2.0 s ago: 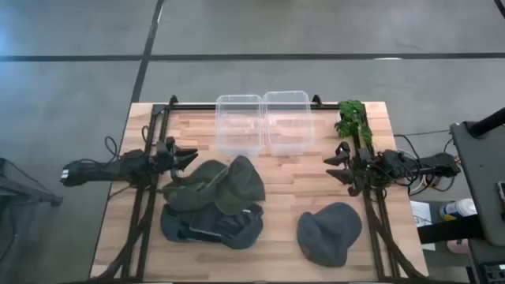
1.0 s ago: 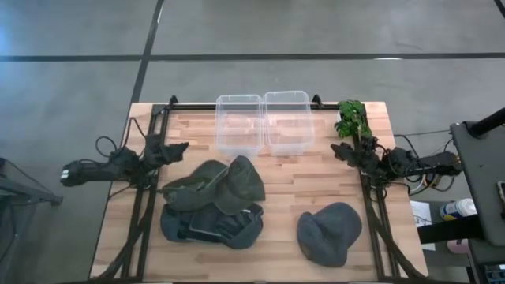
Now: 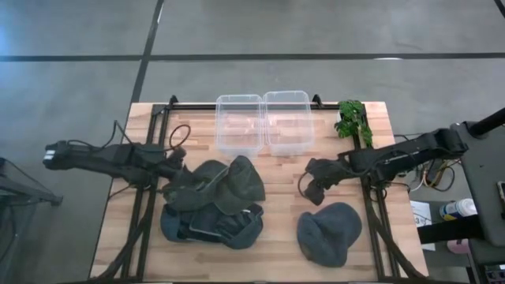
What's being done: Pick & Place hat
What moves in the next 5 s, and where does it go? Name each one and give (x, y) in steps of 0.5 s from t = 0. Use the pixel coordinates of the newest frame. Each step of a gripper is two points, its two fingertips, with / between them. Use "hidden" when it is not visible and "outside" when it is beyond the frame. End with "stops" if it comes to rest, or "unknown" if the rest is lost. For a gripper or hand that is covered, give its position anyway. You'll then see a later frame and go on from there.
olive green cap: (195, 186) (195, 186) (195, 186) (199, 184) (216, 150) (230, 145) (245, 143) (250, 141) (263, 148) (268, 154) (261, 162)
robot's left gripper: (204, 183)/(205, 183) (219, 179)/(220, 180) (217, 176)/(222, 182) (217, 181)/(218, 182) (226, 159)/(226, 160) (241, 162)/(241, 162) (256, 159)/(256, 160) (256, 160)/(257, 164) (216, 162)/(221, 167) (220, 163)/(225, 167) (253, 155)/(258, 159)
robot's right gripper: (304, 193)/(307, 187) (303, 193)/(306, 187) (304, 192)/(307, 186) (298, 192)/(301, 186) (273, 159)/(274, 160) (270, 147)/(271, 147) (270, 150)/(272, 150) (273, 148)/(273, 148) (286, 147)/(286, 146) (294, 151)/(294, 150) (282, 162)/(282, 162)

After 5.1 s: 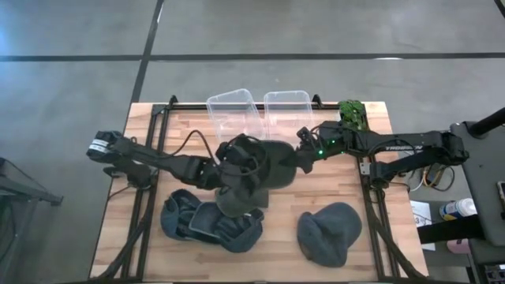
olive green cap: (259, 164) (258, 172) (257, 173) (257, 173) (257, 174) (256, 176) (256, 174) (255, 179) (261, 167) (287, 136) (291, 131)
robot's left gripper: (255, 155)/(259, 160) (257, 165)/(260, 171) (242, 165)/(245, 171) (227, 173)/(229, 179) (251, 167)/(254, 173) (256, 168)/(258, 174) (236, 175)/(239, 180) (237, 160)/(240, 166) (236, 163)/(239, 169) (236, 157)/(239, 164) (234, 143)/(238, 149)
robot's right gripper: (278, 164)/(278, 164) (272, 172)/(272, 172) (275, 167)/(275, 167) (276, 169)/(276, 168) (273, 170)/(273, 169) (273, 172)/(273, 172) (273, 168)/(273, 168) (267, 179)/(267, 179) (272, 166)/(272, 166) (307, 130)/(307, 130) (309, 129)/(309, 129)

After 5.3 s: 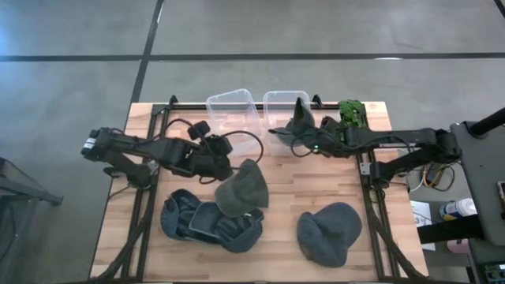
olive green cap: (294, 129) (291, 130) (291, 133) (289, 140) (288, 146) (286, 145) (282, 145) (286, 145) (291, 146) (296, 145) (299, 145)
clear plastic container: (288, 122) (287, 122) (287, 122) (284, 129) (282, 134) (282, 135) (283, 136) (287, 137) (291, 138) (296, 138) (299, 138)
robot's left gripper: (224, 139)/(227, 145) (226, 136)/(227, 142) (228, 133)/(229, 139) (227, 128)/(228, 135) (230, 125)/(232, 132) (232, 124)/(234, 130) (232, 127)/(236, 131) (215, 129)/(219, 134) (201, 129)/(205, 133) stops
robot's right gripper: (301, 134)/(301, 134) (296, 136)/(297, 136) (290, 135)/(295, 139) (286, 152)/(293, 149) (298, 165)/(301, 157) (301, 143)/(302, 132) (279, 133)/(283, 125) (264, 136)/(270, 131) (266, 140)/(272, 135) (282, 134)/(285, 132) (282, 135)/(284, 133)

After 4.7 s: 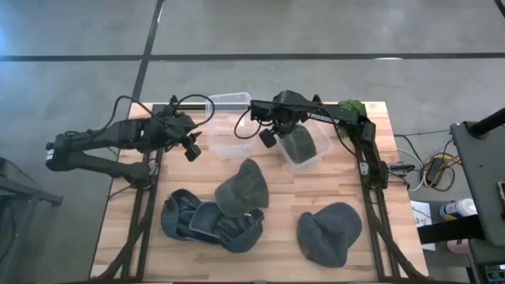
olive green cap: (298, 144) (299, 145) (296, 145) (294, 141) (295, 138) (298, 156) (299, 158) (301, 161) (300, 163) (295, 162) (290, 162)
clear plastic container: (298, 138) (299, 139) (298, 139) (296, 139) (292, 140) (290, 146) (290, 149) (291, 151) (291, 153) (287, 153) (284, 152)
robot's left gripper: (197, 127)/(201, 132) (200, 127)/(203, 132) (200, 127)/(203, 132) (198, 123)/(202, 128) (203, 118)/(207, 123) (205, 119)/(208, 125) (208, 119)/(211, 124) (211, 118)/(214, 123) (216, 121)/(219, 126) stops
robot's right gripper: (284, 133)/(284, 133) (280, 140)/(286, 135) (288, 141)/(291, 139) (299, 127)/(299, 127) (301, 143)/(301, 143) (305, 163)/(306, 163) (309, 166)/(313, 167) (321, 162)/(326, 162) (319, 156)/(327, 155) (317, 161)/(323, 161) (307, 161)/(308, 161)

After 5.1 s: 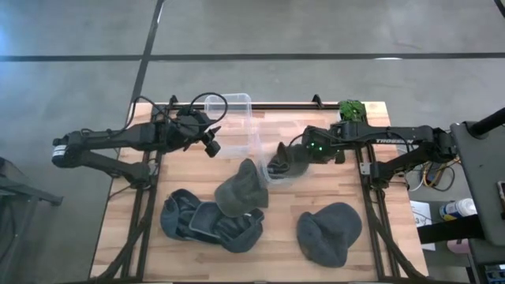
olive green cap: (289, 162) (289, 174) (289, 176) (289, 176) (289, 176) (289, 176) (290, 176) (292, 177) (293, 177) (296, 181) (297, 189)
clear plastic container: (283, 152) (283, 163) (282, 166) (282, 166) (282, 166) (282, 166) (282, 166) (283, 167) (284, 168) (290, 170) (298, 175)
robot's left gripper: (216, 121)/(220, 126) (216, 121)/(220, 126) (218, 123)/(221, 128) (237, 144)/(239, 149) (248, 160)/(250, 165) (258, 174)/(260, 179) (262, 179)/(264, 183) (262, 179)/(264, 183) (264, 179)/(266, 183) (270, 181)/(272, 185) (273, 179)/(275, 183)
robot's right gripper: (307, 164)/(308, 164) (308, 174)/(309, 174) (314, 169)/(320, 166) (312, 155)/(314, 149) (318, 159)/(315, 152) (315, 181)/(310, 176) (306, 183)/(301, 178) (311, 182)/(306, 177) (309, 187)/(304, 182) (303, 192)/(303, 192) (293, 197)/(293, 197)

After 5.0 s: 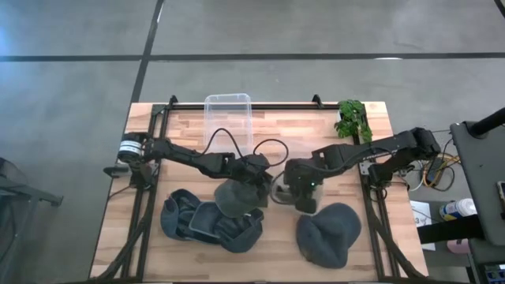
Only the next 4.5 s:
olive green cap: (297, 189) (295, 201) (296, 200) (300, 195) (300, 192) (298, 191) (295, 190) (294, 189) stops
clear plastic container: (298, 175) (304, 190) (304, 190) (306, 187) (308, 182) (306, 177) (304, 172) stops
robot's left gripper: (273, 179)/(275, 183) (272, 179)/(274, 184) (258, 187)/(259, 192) (268, 198)/(272, 202) (279, 212)/(282, 217) (303, 212)/(306, 217) (305, 203)/(308, 209) (300, 203)/(303, 209) (284, 204)/(286, 210) (253, 172)/(256, 177)
robot's right gripper: (293, 197)/(293, 197) (292, 201)/(293, 199) (291, 198)/(292, 194) (297, 190)/(297, 189) (291, 184)/(291, 184) (290, 196)/(290, 195) (291, 190)/(294, 185) (298, 191)/(302, 185) (325, 183)/(330, 178) (327, 191)/(334, 187)

